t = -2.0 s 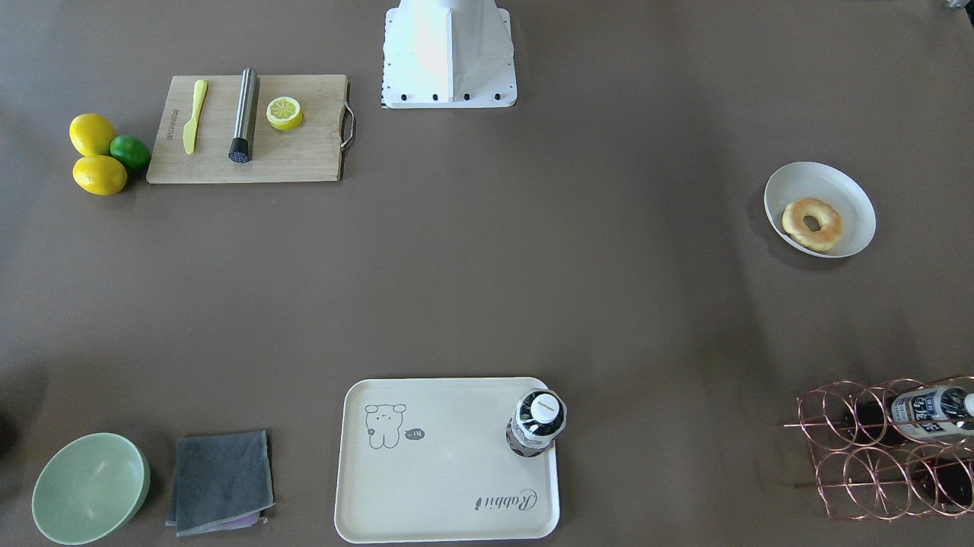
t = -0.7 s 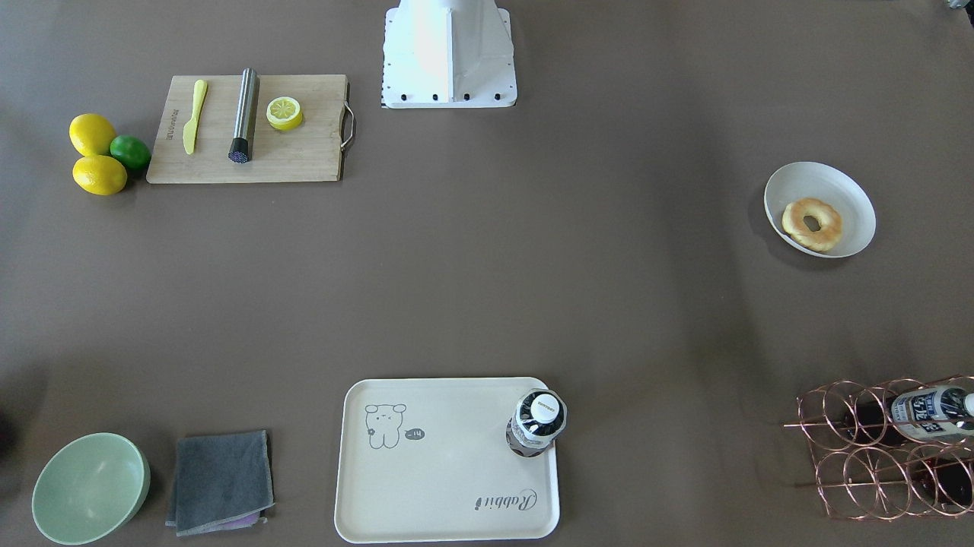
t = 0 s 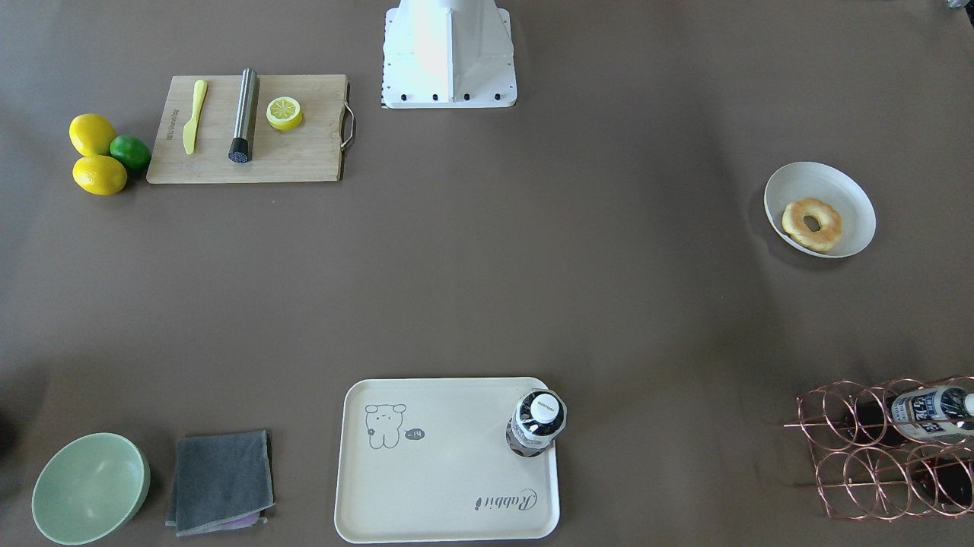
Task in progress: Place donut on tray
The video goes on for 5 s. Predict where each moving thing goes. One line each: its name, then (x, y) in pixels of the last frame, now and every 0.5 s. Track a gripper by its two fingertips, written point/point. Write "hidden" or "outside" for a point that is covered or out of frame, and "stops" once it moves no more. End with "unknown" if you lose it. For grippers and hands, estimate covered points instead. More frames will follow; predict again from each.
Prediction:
white shallow bowl: (820, 210) (820, 210) (820, 210) (819, 210) (817, 210) (814, 210) (766, 223) (708, 239) (619, 248) (495, 219) (422, 213)
golden donut: (811, 223) (811, 223) (811, 223) (809, 223) (807, 222) (805, 222) (758, 238) (703, 258) (618, 269) (494, 240) (423, 235)
robot's left gripper: outside (969, 247)/(921, 238) (911, 244)/(871, 233) (887, 234)/(859, 225) (871, 231)/(854, 224) (854, 223)/(851, 222) (841, 227)/(838, 226) (774, 244)/(772, 243) (670, 250)/(668, 250) (549, 213)/(546, 212) (459, 188)/(457, 188)
robot's right gripper: outside outside outside outside outside outside outside outside outside (128, 223)/(85, 217) (223, 202)/(186, 195)

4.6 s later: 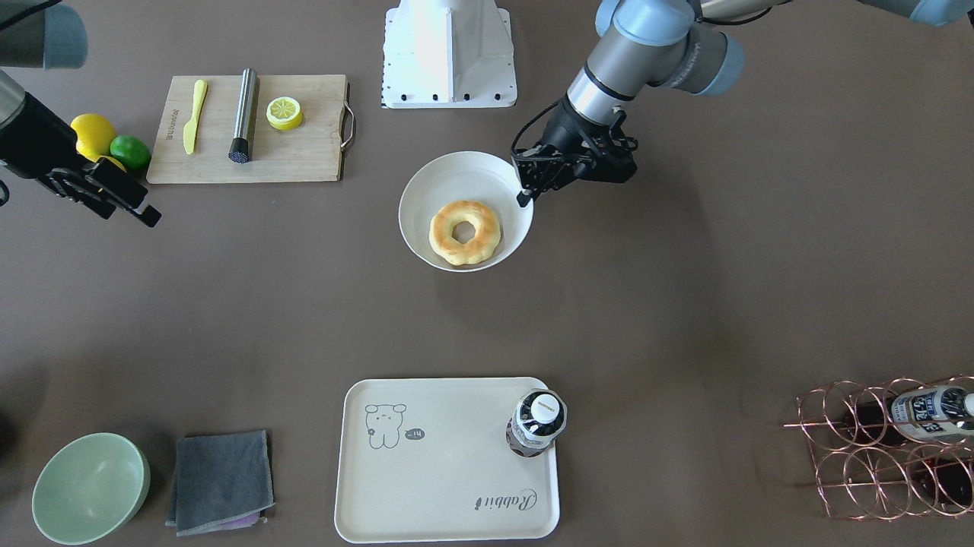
white shallow bowl: (466, 211) (410, 213) (373, 214) (367, 215) (362, 216) (358, 213) (357, 212) (359, 212) (360, 213) (355, 249) (348, 291)
golden donut: (464, 232) (411, 235) (376, 237) (371, 238) (367, 238) (362, 235) (362, 233) (365, 235) (368, 237) (360, 274) (350, 317)
robot's left gripper: (523, 205)/(521, 204) (447, 190)/(445, 190) (427, 203)/(425, 203) (420, 200)/(418, 200) (423, 201)/(420, 201) (419, 195)/(416, 195) (417, 193)/(415, 193) (418, 193)/(415, 193) (420, 192)/(415, 192) (461, 176)/(421, 173) (551, 171)/(502, 163)
robot's right gripper: (156, 223)/(114, 216) (238, 193)/(205, 186) (292, 166)/(263, 161) (312, 165)/(284, 159) (315, 167)/(294, 162) (324, 179)/(305, 173) (324, 182)/(312, 177) (321, 180)/(315, 177) (319, 179)/(317, 178) (316, 182)/(314, 181) (309, 218)/(307, 217)

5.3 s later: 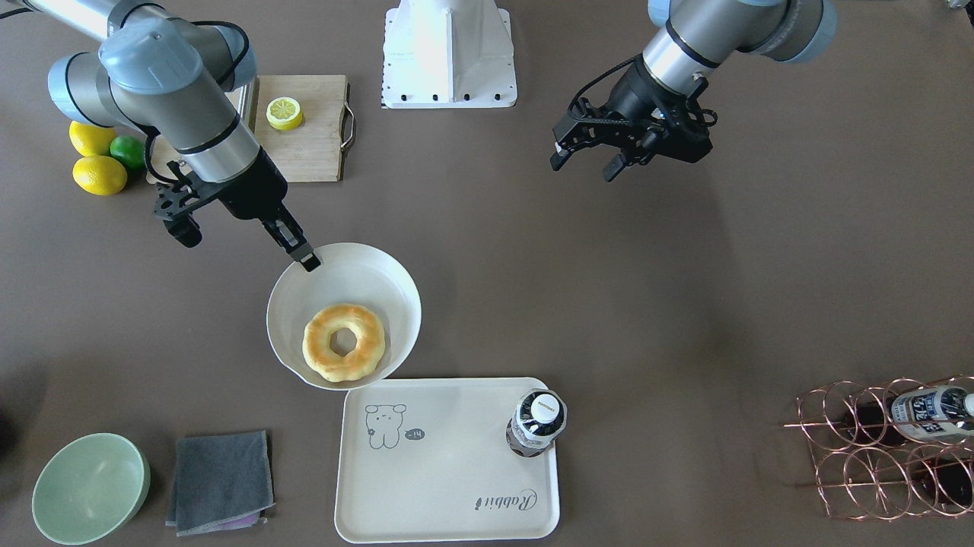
white shallow bowl: (344, 316) (372, 412) (399, 459) (416, 461) stops
golden donut: (344, 342) (369, 439) (394, 485) (407, 485) stops
robot's left gripper: (604, 178)/(556, 167) (647, 183)/(600, 170) (649, 184)/(602, 171) (648, 188)/(601, 175) (656, 190)/(609, 178) (743, 203)/(694, 189) (889, 231)/(836, 211) outside/(966, 207) outside outside outside
robot's right gripper: (315, 269)/(314, 267) (351, 363)/(350, 360) (381, 400)/(380, 398) (405, 396)/(398, 384) (386, 394)/(359, 362) (231, 355)/(196, 330) (3, 277)/outside outside outside outside outside

